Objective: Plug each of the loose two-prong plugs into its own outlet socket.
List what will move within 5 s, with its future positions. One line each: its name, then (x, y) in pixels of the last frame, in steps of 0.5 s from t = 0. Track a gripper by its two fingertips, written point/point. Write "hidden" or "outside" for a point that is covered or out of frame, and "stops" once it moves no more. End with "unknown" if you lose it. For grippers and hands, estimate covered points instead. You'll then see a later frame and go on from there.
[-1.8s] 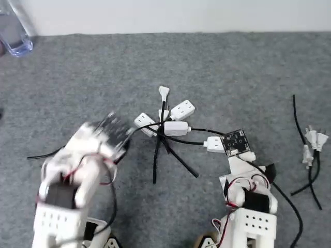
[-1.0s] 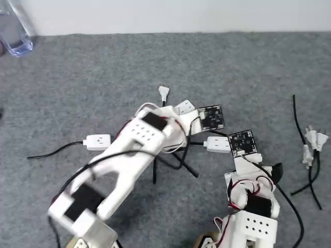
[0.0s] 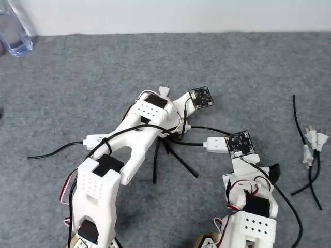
white outlet socket with black cord: (167, 118) hidden hidden hidden (43, 143) (43, 156) (41, 166) (37, 167) stops
plain-backed white socket with black cord: (193, 129) (202, 127) (204, 125) (167, 125) (88, 130) (81, 139) (78, 145) stops
left gripper: (172, 115)/(179, 136) (179, 116)/(184, 134) (176, 116)/(180, 131) (135, 121)/(141, 135) (60, 135)/(68, 148) (56, 149)/(66, 160) (53, 156)/(66, 167) (52, 155)/(72, 165) (56, 160)/(85, 163) (59, 166)/(92, 165) (60, 171)/(92, 172)
right gripper: (250, 174)/(278, 165) (250, 174)/(278, 164) (249, 174)/(277, 164) (249, 174)/(277, 164) (249, 174)/(277, 164) (249, 174)/(277, 164) (249, 174)/(277, 164) (248, 172)/(276, 159) (243, 167)/(272, 146) (234, 156)/(262, 132) (222, 148)/(242, 125)

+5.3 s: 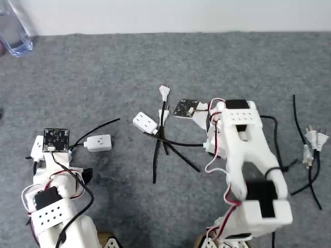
white outlet socket with black cord: (197, 144) (195, 145) (187, 144) (153, 134) (122, 145) (91, 156) (60, 166) stops
left gripper: (60, 171)/(92, 172) (60, 170)/(91, 170) (57, 171)/(87, 170) (43, 177)/(70, 175) (29, 196)/(49, 191) (14, 216)/(29, 208) (0, 235)/(8, 225) (0, 230)/(8, 220) (22, 196)/(48, 193) (37, 175)/(63, 161) (34, 208)/(60, 199)
right gripper: (219, 154)/(231, 129) (215, 157)/(223, 136) (206, 158)/(211, 139) (175, 148)/(179, 130) (144, 155)/(146, 137) (113, 163)/(113, 144) (83, 171)/(81, 151) (103, 98)/(112, 22) (243, 70)/(290, 23) (229, 106)/(253, 83) (181, 107)/(202, 87)

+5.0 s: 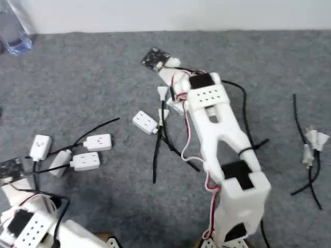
white two-prong plug with black cord: (163, 115) (163, 115) (163, 115) (163, 115) (163, 115) (171, 115) (179, 115) stops
white two-prong plug with black cord: (158, 141) (158, 141) (158, 141) (162, 142) (168, 142) (191, 140) (216, 138) (251, 142) (257, 144) stops
right gripper: (181, 107)/(202, 87) (159, 117)/(176, 98) (145, 146)/(160, 129) (154, 154)/(166, 142) (163, 154)/(169, 148) (190, 146)/(195, 141) (219, 138)/(223, 133) (284, 146)/(290, 136) (278, 151)/(284, 137) (255, 155)/(260, 138) (240, 157)/(244, 139)

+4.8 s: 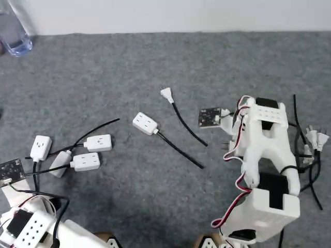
white two-prong plug with black cord: (179, 115) (179, 115) (179, 115) (179, 115) (179, 115) (179, 115) (179, 115) (179, 115) (179, 115) (178, 115) (211, 124)
white two-prong plug with black cord: (257, 145) (258, 146) hidden hidden hidden hidden (321, 147) (321, 147) (321, 147) (321, 147) hidden
right gripper: (241, 157)/(245, 138) (238, 156)/(242, 141) (237, 157)/(241, 144) (263, 153)/(268, 143) (303, 147)/(311, 137) (303, 137)/(314, 124) (235, 115)/(249, 102) (204, 129)/(217, 117) (190, 141)/(203, 128) (197, 149)/(204, 138) (231, 155)/(237, 147)

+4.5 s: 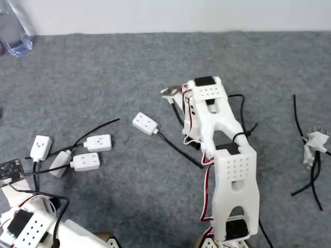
white two-prong plug with black cord: (178, 115) (211, 124) (243, 133) (269, 143) (255, 160) (261, 166) (276, 164) (272, 161) (273, 163) (275, 168) (276, 169)
left gripper: (34, 208)/(60, 200) (35, 207)/(61, 200) (35, 207)/(61, 200) (36, 207)/(62, 199) (36, 207)/(62, 199) (36, 207)/(62, 199) (36, 207)/(62, 199) (37, 206)/(63, 198) (45, 186)/(74, 179) (58, 141)/(96, 135) (85, 124)/(122, 122)
right gripper: (197, 149)/(204, 138) (231, 155)/(237, 147) (266, 161)/(271, 155) (295, 169)/(298, 165) (277, 187)/(281, 183) (283, 195)/(287, 191) (295, 195)/(300, 191) (292, 193)/(302, 186) (287, 189)/(302, 181) (267, 179)/(283, 173) (261, 176)/(277, 172)

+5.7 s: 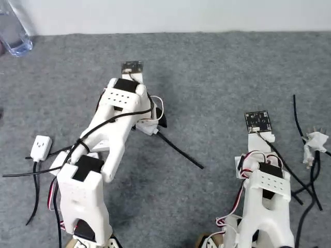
white outlet socket with black cord: (162, 137) (162, 137) (161, 139) (154, 148) (144, 151) (134, 144) (145, 143) (149, 146) (148, 139) (146, 143) (146, 143)
left gripper: (133, 128)/(166, 127) (134, 130)/(164, 120) (133, 130)/(158, 119) (140, 130)/(156, 125) (144, 129)/(158, 132) (153, 133)/(158, 149) (172, 143)/(171, 161) (177, 149)/(173, 168) (176, 143)/(174, 160) (174, 143)/(174, 165) (174, 143)/(174, 182)

